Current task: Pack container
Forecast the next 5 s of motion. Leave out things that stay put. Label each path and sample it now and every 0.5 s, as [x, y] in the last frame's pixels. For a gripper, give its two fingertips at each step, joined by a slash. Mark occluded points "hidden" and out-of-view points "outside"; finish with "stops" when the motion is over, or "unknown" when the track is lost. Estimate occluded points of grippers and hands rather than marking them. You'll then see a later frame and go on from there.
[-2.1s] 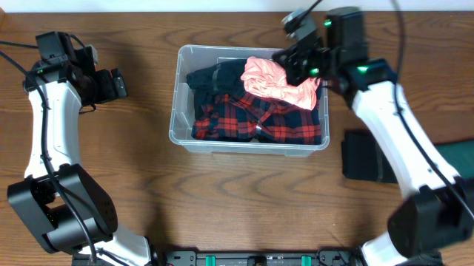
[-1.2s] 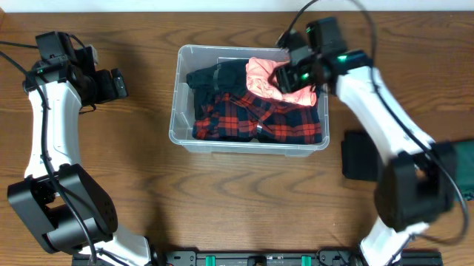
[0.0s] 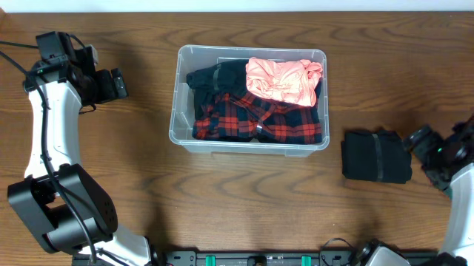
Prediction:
black folded garment with tape band: [376, 156] [376, 156] [376, 156] [373, 152] [371, 123] [339, 99] [284, 87] [236, 81] [217, 97] [208, 105] [208, 110]
robot's right gripper: [405, 140]/[429, 170] [397, 149]/[417, 171] [396, 157]/[405, 167] [397, 156]/[397, 156] [396, 108]/[396, 108] [392, 56]/[392, 56] [304, 49]/[304, 49] [239, 64]/[239, 64] [225, 75]/[225, 75] [207, 84]/[220, 94] [202, 83]/[232, 83]

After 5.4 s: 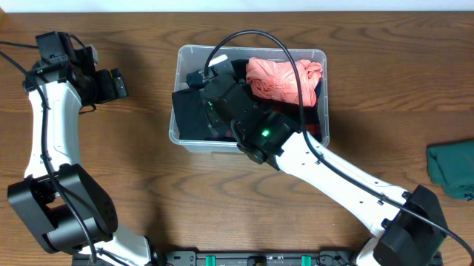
robot's right gripper: [218, 88]/[218, 88] [217, 108]/[217, 108] [204, 104]/[231, 91] [314, 79]/[363, 80] [457, 111]/outside [447, 133]/[467, 167] [447, 149]/[469, 183] [443, 164]/[462, 196] [445, 167]/[463, 197] [447, 177]/[459, 196] [452, 183]/[452, 183]

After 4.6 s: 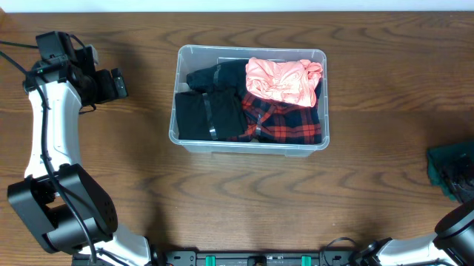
green folded garment: [457, 170] [458, 169] [432, 101] [391, 77] [340, 83] [289, 89] [304, 92] [306, 98] [297, 104] [289, 110] [284, 117]
robot's right gripper: [448, 178]/[457, 193] [449, 180]/[450, 180] [440, 106]/[440, 106] [360, 69]/[360, 69] [280, 92]/[280, 92] [292, 87]/[292, 87] [291, 94]/[291, 94] [285, 99]/[286, 99] [249, 110]/[287, 110] [269, 89]/[271, 89] [307, 91]/[307, 91]

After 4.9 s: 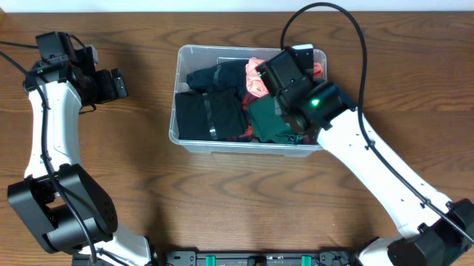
robot's left gripper: [90, 96]/[125, 87] [90, 96]/[124, 87] [90, 96]/[125, 87] [90, 96]/[124, 87] [90, 96]/[125, 87] [90, 96]/[125, 87] [90, 96]/[125, 87] [90, 96]/[125, 87] [93, 64]/[139, 63] [83, 93]/[142, 101] [112, 118]/[160, 124]
robot's right gripper: [302, 88]/[302, 88] [308, 125]/[308, 125] [307, 129]/[307, 129] [288, 85]/[297, 85] [275, 120]/[282, 119] [269, 100]/[290, 99] [357, 48]/[402, 63] [381, 62]/[424, 80] stops

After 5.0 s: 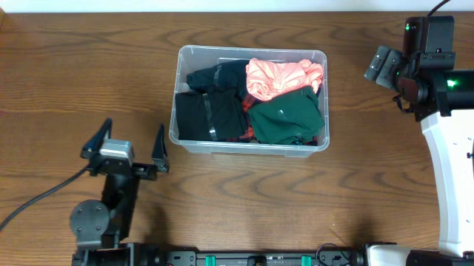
robot's left gripper: [112, 118]/[160, 124] [121, 138]/[164, 141] [127, 150]/[165, 148] [123, 151]/[161, 148] stops
robot's right gripper: [381, 63]/[424, 80] [381, 63]/[424, 80] [381, 63]/[424, 81] [381, 63]/[424, 81] [381, 63]/[424, 81] [392, 65]/[436, 86] [373, 97]/[421, 100] [352, 139]/[395, 137] [345, 146]/[385, 145] stops

